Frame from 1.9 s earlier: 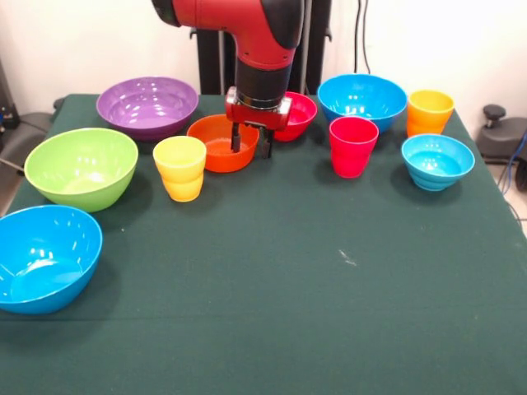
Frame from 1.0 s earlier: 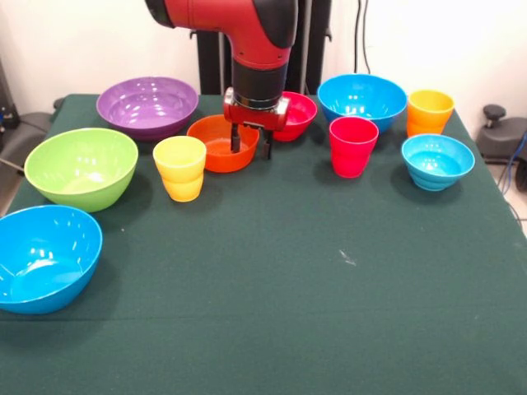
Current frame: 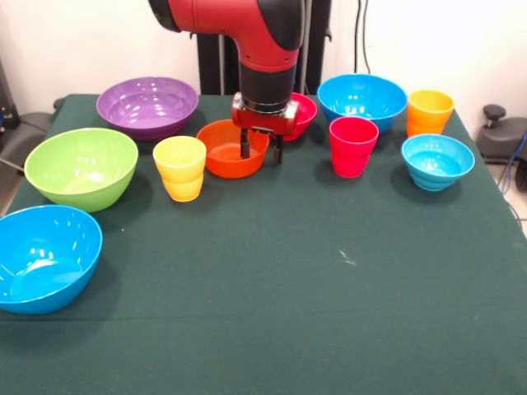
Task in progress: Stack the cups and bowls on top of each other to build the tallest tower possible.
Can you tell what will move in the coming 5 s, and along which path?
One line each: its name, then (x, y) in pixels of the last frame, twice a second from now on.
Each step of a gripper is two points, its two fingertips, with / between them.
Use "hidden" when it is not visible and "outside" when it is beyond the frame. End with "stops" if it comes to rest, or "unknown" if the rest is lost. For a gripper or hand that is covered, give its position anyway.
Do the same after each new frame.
orange bowl: (232, 148) (248, 157) (250, 161) (255, 170) (259, 176) (263, 188) (275, 203) (289, 211) (294, 214) (273, 210) (257, 207)
gripper: (278, 163)/(255, 159) (293, 172)/(269, 168) (297, 176)/(273, 173) (303, 187)/(278, 183) (308, 196)/(282, 191) (311, 205)/(285, 201) (326, 229)/(298, 225) (360, 236)/(332, 233) (356, 233)/(327, 229) (319, 235)/(291, 230) (293, 234)/(266, 229)

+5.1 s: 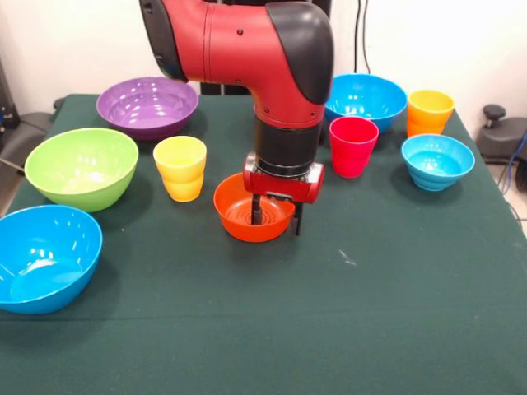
gripper: (294, 234)/(266, 229) (302, 235)/(275, 231) (312, 235)/(284, 231) (312, 235)/(285, 230) (316, 224)/(288, 220) (316, 211)/(287, 207) (315, 188)/(285, 183) (312, 147)/(282, 142) (300, 112)/(271, 107) (303, 99)/(276, 94) (298, 95)/(271, 91)

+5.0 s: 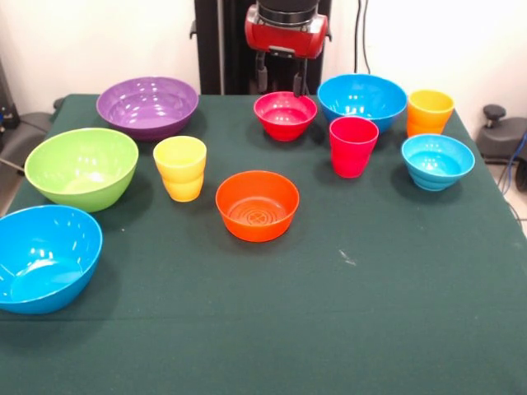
gripper: (298, 95)/(271, 91) (295, 96)/(268, 91) (296, 95)/(269, 91) (295, 97)/(268, 93) (294, 100)/(268, 95) (286, 100)/(259, 95) (284, 100)/(257, 95) (284, 100)/(258, 95) (285, 100)/(258, 95) (296, 100)/(269, 95) (307, 99)/(280, 95)

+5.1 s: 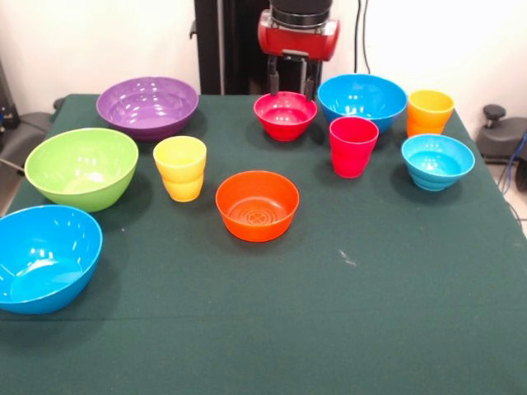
gripper: (310, 99)/(283, 95) (342, 95)/(314, 92) (374, 97)/(346, 94) (370, 117)/(343, 113) (362, 124)/(336, 120) (367, 126)/(342, 121) (360, 126)/(335, 120) (358, 126)/(334, 120) (360, 127)/(335, 121) (364, 126)/(339, 120) (371, 118)/(345, 112)

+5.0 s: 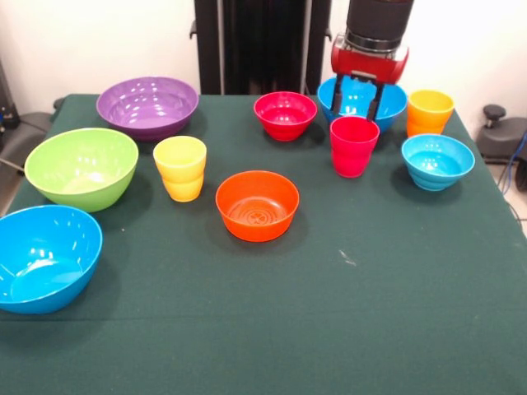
gripper: (370, 119)/(344, 113) (376, 119)/(349, 113) (389, 128)/(361, 122) (393, 136)/(366, 130) (386, 141)/(360, 134) (382, 143)/(356, 137) (382, 145)/(357, 139) (381, 147)/(356, 141) (381, 149)/(357, 143) stops

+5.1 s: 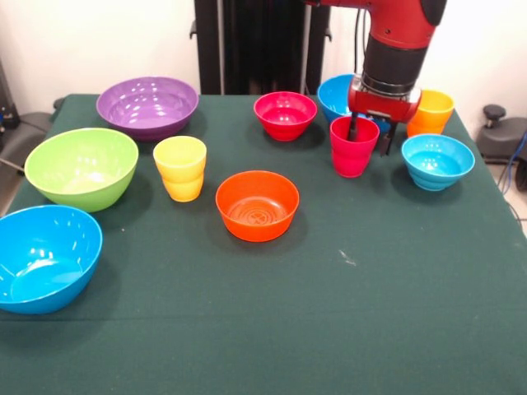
pink cup: (353, 146) (352, 146) (347, 145) (346, 144) (344, 135) (340, 124) (332, 130) (321, 145) (315, 151) (293, 151) (273, 152)
gripper: (383, 153)/(358, 147) (382, 155)/(361, 150) (369, 153)/(369, 153) (369, 153)/(369, 153) (368, 142)/(368, 142) (367, 128)/(367, 128) (357, 140)/(357, 140) (349, 153)/(349, 153) (342, 159)/(342, 159) (320, 161)/(320, 161) (299, 162)/(299, 162)

